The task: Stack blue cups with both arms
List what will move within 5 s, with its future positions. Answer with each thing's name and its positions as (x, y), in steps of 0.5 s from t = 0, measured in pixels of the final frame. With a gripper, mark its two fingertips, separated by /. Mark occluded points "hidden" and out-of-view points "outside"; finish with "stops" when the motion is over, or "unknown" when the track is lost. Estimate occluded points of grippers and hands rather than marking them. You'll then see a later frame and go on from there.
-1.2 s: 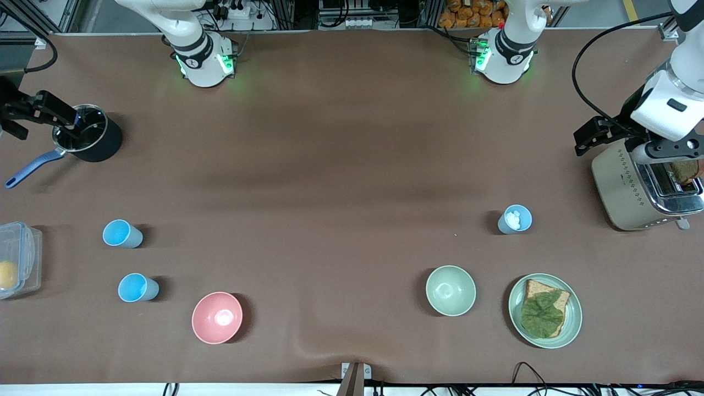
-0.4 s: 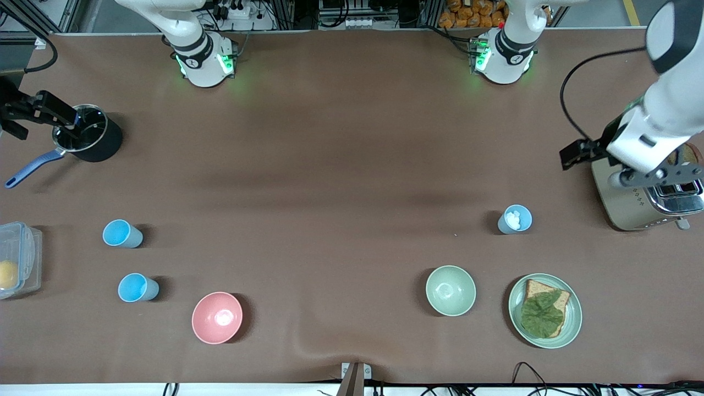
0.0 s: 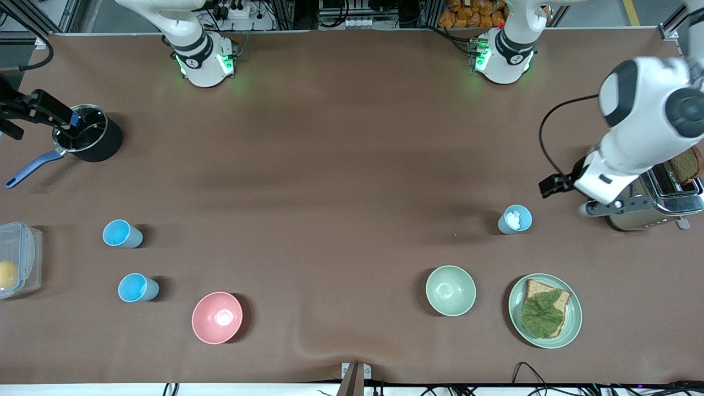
blue cup with white contents: (515, 219) (515, 219) (515, 219) (515, 219) (489, 214) (434, 205) (368, 185) (346, 178) stops
empty blue cup: (122, 233) (122, 233) (122, 233) (122, 233) (122, 233) (122, 233) (123, 234) (123, 231) (154, 226) (219, 221) (285, 192)
robot's left gripper: (545, 195)/(582, 190) (530, 204)/(562, 199) (523, 211)/(551, 208) (524, 215)/(539, 213) (525, 219)/(526, 219) (461, 212)/(462, 212) (372, 176)/(373, 176) (353, 173)/(355, 172) (352, 175)/(374, 169) (462, 185)/(499, 171) (560, 196)/(602, 187)
robot's right gripper: (25, 136)/(75, 134) (0, 167)/(48, 169) (16, 200)/(55, 201) (67, 226)/(100, 227) (65, 232)/(97, 232) (79, 238)/(110, 238) (97, 242)/(118, 241) (111, 242)/(113, 242) (115, 225)/(116, 225) (201, 222)/(203, 222) (295, 188)/(297, 188)

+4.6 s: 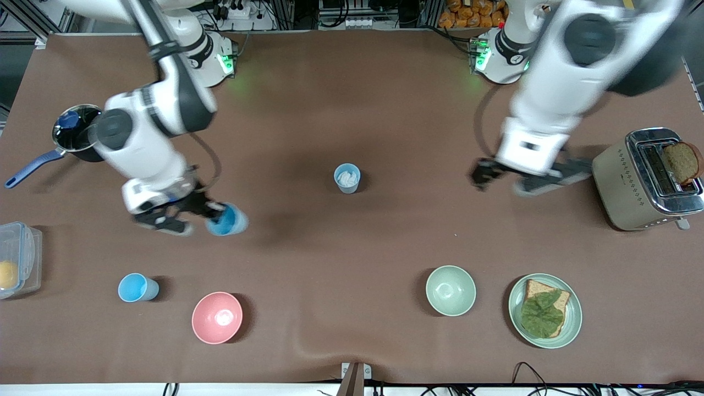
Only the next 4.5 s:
empty blue cup: (227, 220) (293, 188) (344, 165) (343, 170) (342, 174) (347, 176) stops
robot's left gripper: (480, 188)/(518, 175) (563, 195)/(604, 187) (584, 184)/(628, 181) (577, 181)/(620, 179) (572, 180)/(614, 178) (571, 177)/(613, 175) (581, 159)/(628, 158) (583, 150)/(630, 149) (586, 146)/(634, 146) (584, 144)/(632, 143)
robot's right gripper: (213, 220)/(215, 221) (304, 182)/(306, 182) (333, 162)/(335, 163) (328, 171)/(330, 172) (328, 172)/(330, 172) (322, 165)/(341, 173) (259, 190)/(290, 202) (141, 206)/(177, 216) (81, 165)/(125, 166) (45, 138)/(93, 137)

